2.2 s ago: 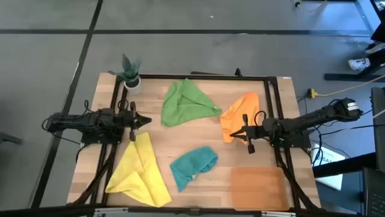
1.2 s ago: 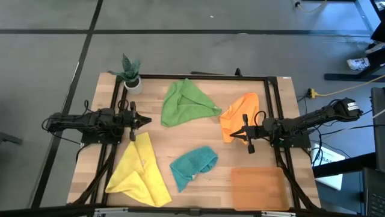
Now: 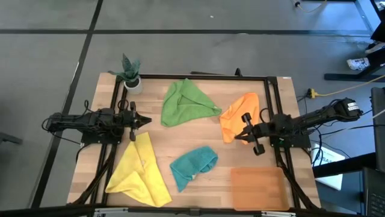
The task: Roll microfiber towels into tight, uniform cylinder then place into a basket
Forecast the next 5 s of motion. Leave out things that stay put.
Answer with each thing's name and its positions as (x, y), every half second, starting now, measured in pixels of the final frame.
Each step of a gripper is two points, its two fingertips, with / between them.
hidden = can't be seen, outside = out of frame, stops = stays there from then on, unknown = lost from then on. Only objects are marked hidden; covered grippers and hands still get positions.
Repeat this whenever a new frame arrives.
robot's left gripper: (152, 120)/(152, 121) (152, 120)/(152, 121) (152, 120)/(152, 121) (152, 120)/(152, 121) (151, 128)/(151, 129) (158, 124)/(158, 125) (162, 122)/(162, 123) stops
robot's right gripper: (235, 138)/(235, 138) (231, 142)/(231, 142) (233, 139)/(233, 139) (226, 143)/(226, 142) (226, 143)/(225, 143) (221, 136)/(221, 136) (221, 136)/(221, 136) (215, 122)/(215, 122) (217, 114)/(217, 112) (196, 113)/(197, 108) (179, 104)/(180, 99)

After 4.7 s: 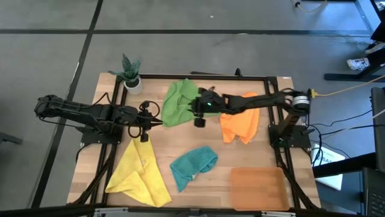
robot's right gripper: (187, 109)/(188, 104) (178, 99)/(179, 95) (176, 91)/(179, 88) (178, 92)/(181, 89) (177, 92)/(181, 90) (176, 93)/(180, 90) (178, 94)/(181, 92) (181, 93)/(181, 93) (178, 90)/(178, 90) (186, 88)/(186, 87) (193, 87)/(193, 87)

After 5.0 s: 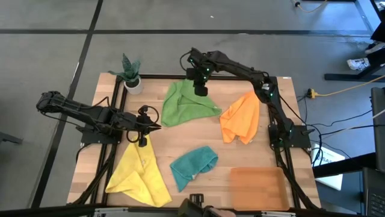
green microfiber towel: (187, 105) (187, 105) (187, 105) (187, 107) (183, 116) (179, 125) stops
robot's left gripper: (161, 127)/(161, 128) (161, 123)/(161, 124) (167, 124)/(167, 125) (166, 127)/(166, 128) (161, 146)/(161, 146) (159, 154)/(159, 155) (156, 144)/(156, 144) (158, 133)/(158, 133) (157, 122)/(157, 122) (163, 123)/(163, 123) (162, 123)/(162, 123)
robot's right gripper: (193, 87)/(193, 87) (193, 97)/(193, 93) (198, 93)/(197, 89) (203, 94)/(202, 90) (203, 96)/(202, 92) (201, 102)/(200, 98) (201, 109)/(200, 105) (204, 104)/(202, 100) (220, 102)/(217, 98) (209, 104)/(208, 99) (194, 112)/(192, 108)

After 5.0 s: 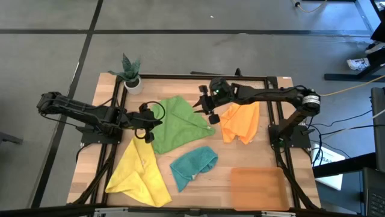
robot's right gripper: (194, 112)/(192, 108) (182, 112)/(181, 108) (173, 111)/(173, 107) (172, 116)/(173, 111) (174, 112)/(175, 108) (176, 111)/(176, 111) (183, 97)/(183, 97) (195, 90)/(195, 90) (198, 92)/(198, 90) (196, 92)/(198, 87) (195, 88)/(198, 84)

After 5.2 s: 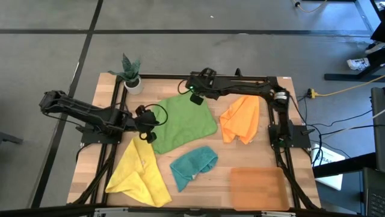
robot's left gripper: (159, 123)/(159, 123) (157, 121)/(157, 121) (156, 122)/(157, 123) (153, 123)/(155, 126) (153, 124)/(154, 126) (151, 120)/(152, 123) (148, 114)/(150, 117) (147, 110)/(149, 112) (142, 107)/(144, 109) (142, 105)/(145, 106) (151, 113)/(153, 116)
robot's right gripper: (198, 85)/(201, 80) (203, 98)/(206, 93) (204, 116)/(205, 110) (203, 116)/(203, 111) (203, 116)/(203, 110) (203, 116)/(203, 110) (203, 116)/(203, 110) (203, 116)/(203, 111) (203, 117)/(203, 111) (203, 116)/(203, 110) (210, 125)/(209, 120)

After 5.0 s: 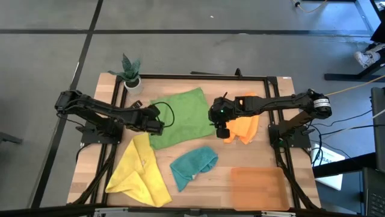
green microfiber towel: (180, 118) (180, 118) (180, 118) (180, 118) (180, 118) (180, 118) (180, 118) (180, 118) (181, 117) (186, 116) (192, 115)
robot's left gripper: (151, 113)/(153, 116) (158, 130)/(160, 133) (161, 146)/(162, 149) (155, 150)/(155, 153) (154, 148)/(154, 151) (154, 147)/(154, 150) (151, 145)/(152, 148) (153, 147)/(153, 147) (154, 141)/(154, 141) (173, 126)/(173, 126) (193, 118)/(193, 118)

